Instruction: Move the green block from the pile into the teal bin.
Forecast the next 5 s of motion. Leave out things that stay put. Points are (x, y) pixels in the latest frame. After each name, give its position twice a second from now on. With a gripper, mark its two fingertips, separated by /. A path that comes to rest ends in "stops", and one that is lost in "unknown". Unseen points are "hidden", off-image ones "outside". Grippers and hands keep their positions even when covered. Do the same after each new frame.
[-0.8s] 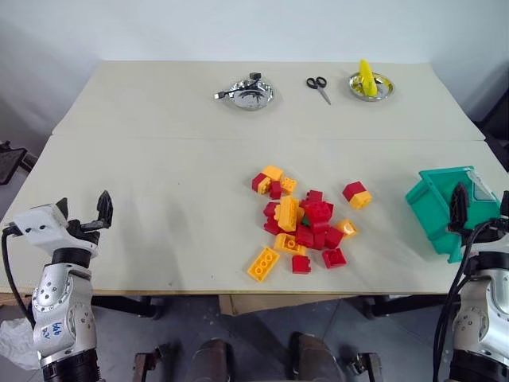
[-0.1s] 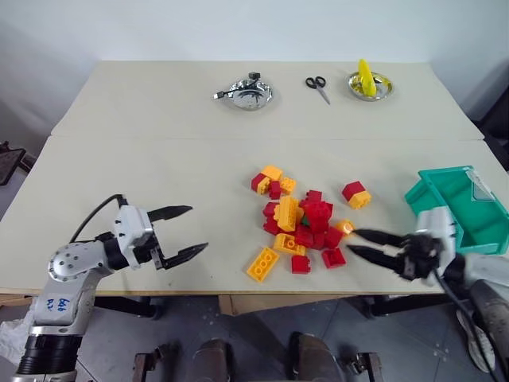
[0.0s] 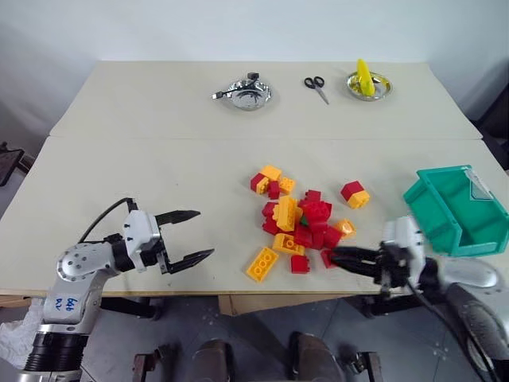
green block: (308, 218) hidden (332, 193) (332, 193) (332, 193) (332, 193) (332, 193) (332, 193) (332, 190) (338, 181) (360, 166)
large yellow block: (287, 213) (288, 200) (298, 187) stops
large red block: (318, 216) (324, 205) (349, 193) (349, 195) (352, 195) (362, 196) (370, 197) (370, 197) (370, 197) (371, 199) (375, 200)
red and yellow block: (357, 195) (359, 194) hidden (363, 191) hidden hidden (387, 188) (387, 188) hidden hidden (392, 192)
small yellow block: (345, 229) hidden hidden (374, 217) hidden hidden (377, 216) (377, 216) (378, 219) stops
small red block: (332, 237) hidden hidden (358, 213) hidden hidden (359, 216) (359, 216) (360, 216) stops
stepped red block: (313, 200) (315, 189) (319, 179) stops
small red block: (304, 236) (305, 227) (305, 221) stops
small red block: (317, 240) (318, 232) (318, 209) (317, 208) (319, 210) (318, 209) (317, 208) (317, 208) (317, 208) (320, 210) (323, 213)
small red block: (326, 209) hidden (346, 186) stops
left gripper: (200, 213)/(215, 249) (204, 212)/(219, 247) (209, 211)/(224, 245) (210, 212)/(226, 245) (215, 206)/(230, 240) (216, 206)/(232, 239) (219, 206)/(234, 239) (224, 202)/(239, 236) (223, 204)/(238, 236) (225, 202)/(241, 233) (233, 195)/(249, 228)
right gripper: (329, 259)/(332, 249) (292, 220)/(294, 216) (320, 201)/(321, 197) (368, 209)/(370, 206) (323, 203)/(337, 190) (356, 195)/(365, 187) (399, 201)/(406, 195) (361, 217)/(379, 193) (319, 203)/(335, 179) (325, 187)/(337, 168) (347, 166)/(359, 151)

